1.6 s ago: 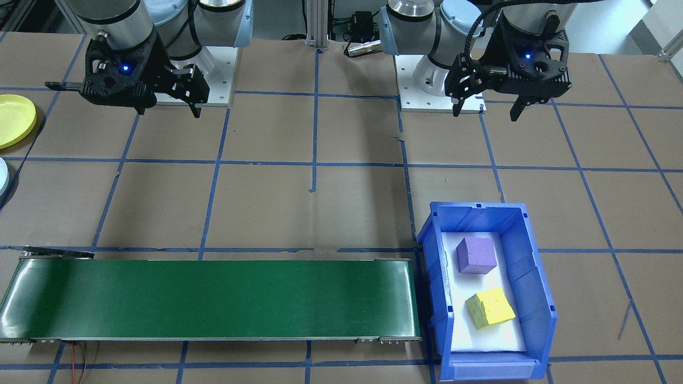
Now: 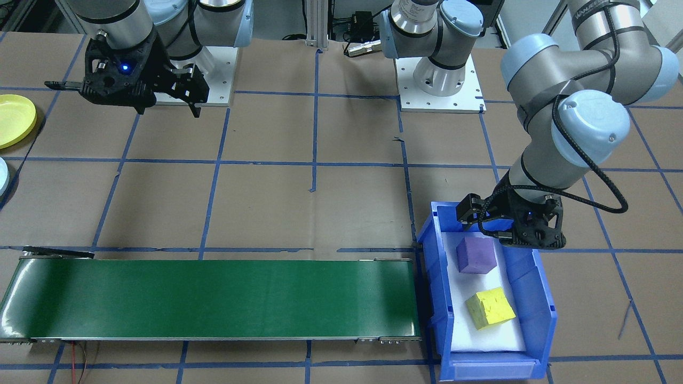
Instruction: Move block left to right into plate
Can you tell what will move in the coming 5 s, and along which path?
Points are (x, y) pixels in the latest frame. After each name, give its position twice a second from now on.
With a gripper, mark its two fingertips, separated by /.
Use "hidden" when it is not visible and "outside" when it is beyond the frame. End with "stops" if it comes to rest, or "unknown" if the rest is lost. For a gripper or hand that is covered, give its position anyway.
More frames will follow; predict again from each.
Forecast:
purple block: (476, 255) (476, 255) (476, 255) (477, 256) (480, 251) (482, 242) (456, 252) (411, 274) (377, 289) (365, 288) (350, 288)
robot's left gripper: (513, 229)/(467, 226) (511, 242)/(467, 239) (504, 260)/(463, 257) (486, 263)/(465, 262) (490, 261)/(471, 260) (514, 242)/(491, 242) (443, 247)/(419, 245) (399, 282)/(376, 280) (405, 290)/(360, 285) (410, 282)/(363, 277) (475, 277)/(425, 279)
robot's right gripper: (196, 113)/(144, 111) (196, 113)/(144, 111) (196, 113)/(144, 110) (196, 113)/(144, 110) (196, 113)/(145, 110) (196, 113)/(145, 110) (196, 113)/(145, 110) (196, 113)/(145, 110) (196, 113)/(144, 110) (194, 126)/(143, 124) (209, 176)/(161, 176)

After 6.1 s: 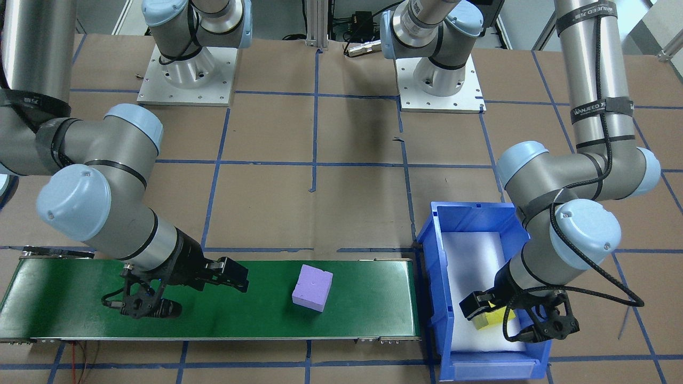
purple block: (313, 288) (296, 288) (279, 288) (261, 289) (243, 289) (208, 289) (168, 290) (136, 290) hidden hidden hidden
yellow block: (490, 308) (490, 308) (491, 308) (494, 308) (497, 307) (468, 295) (428, 279) (392, 270) (370, 292) (367, 292) (359, 291)
robot's left gripper: (510, 306)/(470, 316) (511, 303)/(472, 314) (514, 305)/(475, 317) (496, 308)/(475, 314) (502, 310)/(486, 314) (510, 275)/(491, 279) (451, 257)/(430, 257) (398, 266)/(378, 264) (390, 289)/(356, 285) (402, 291)/(356, 287) (429, 239)/(377, 236)
robot's right gripper: (245, 287)/(205, 285) (248, 288)/(209, 286) (248, 287)/(211, 278) (248, 289)/(212, 277) (248, 290)/(212, 278) (247, 291)/(214, 281) (221, 290)/(204, 289) (122, 278)/(101, 281) outside outside outside

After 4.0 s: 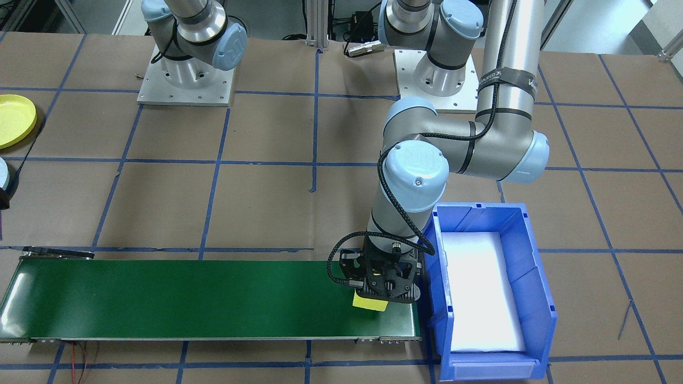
yellow block: (370, 292) (367, 292) (360, 291) (344, 291) (328, 291) (312, 292) (296, 292) (279, 292) (263, 292) (247, 293) (231, 293)
robot's left gripper: (389, 289)/(356, 285) (402, 291)/(356, 287) (426, 244)/(375, 240) (481, 151)/(428, 150) (498, 122)/(445, 121) (501, 121)/(449, 120) (512, 116)/(458, 115) stops
robot's right gripper: outside outside outside (0, 182)/outside (69, 221)/(21, 224) (151, 253)/(109, 252) (220, 269)/(183, 267) (232, 270)/(196, 268) (235, 276)/(200, 272) (235, 284)/(200, 280) (231, 285)/(194, 283)

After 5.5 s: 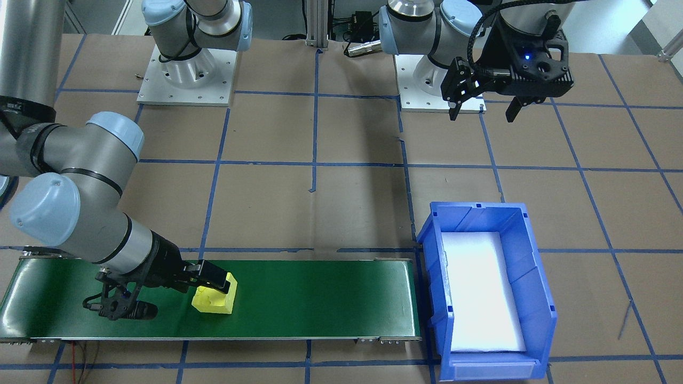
yellow block: (215, 293) (187, 293) (128, 263) (44, 213) hidden hidden hidden (2, 119) (2, 119) (2, 119) hidden
robot's right gripper: (227, 289)/(190, 288) (204, 288)/(183, 288) (166, 280)/(148, 282) (60, 213)/(47, 215) outside outside (11, 121)/outside (9, 118)/outside (4, 139)/outside (47, 168)/outside (115, 145)/(60, 142)

